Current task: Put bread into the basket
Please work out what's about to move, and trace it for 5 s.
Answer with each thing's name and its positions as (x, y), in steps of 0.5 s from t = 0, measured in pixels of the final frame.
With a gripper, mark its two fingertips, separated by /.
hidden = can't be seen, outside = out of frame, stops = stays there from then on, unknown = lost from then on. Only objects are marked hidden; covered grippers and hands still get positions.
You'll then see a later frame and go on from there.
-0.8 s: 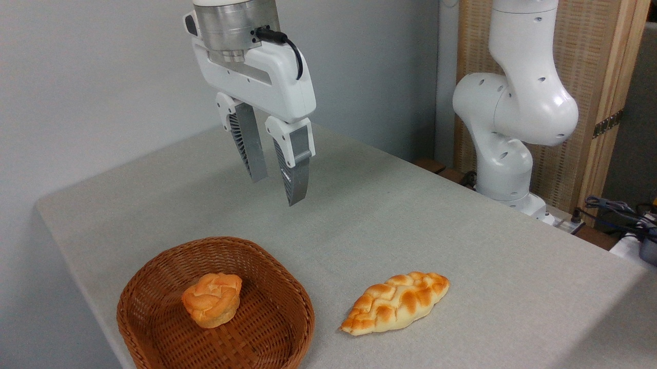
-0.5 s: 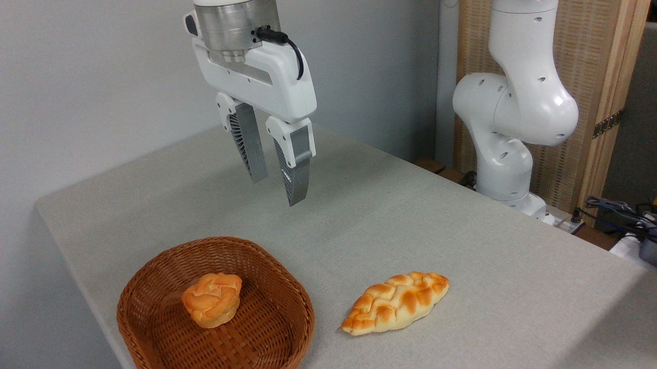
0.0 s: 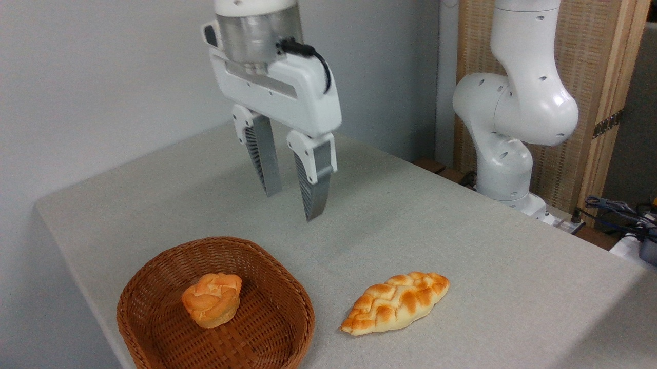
long braided bread: (396, 302) (396, 302) (396, 302) (396, 303) (384, 304) (324, 306) (265, 308) (218, 314) (224, 334) stops
robot gripper: (274, 194)/(314, 218) (346, 261)/(376, 293) (365, 277)/(392, 310) (380, 291)/(404, 322) (371, 294)/(390, 319) (313, 296)/(332, 321) (255, 297)/(273, 323) (208, 297)/(227, 326) (210, 281)/(237, 317) (239, 213)/(271, 244) (257, 172)/(292, 200)

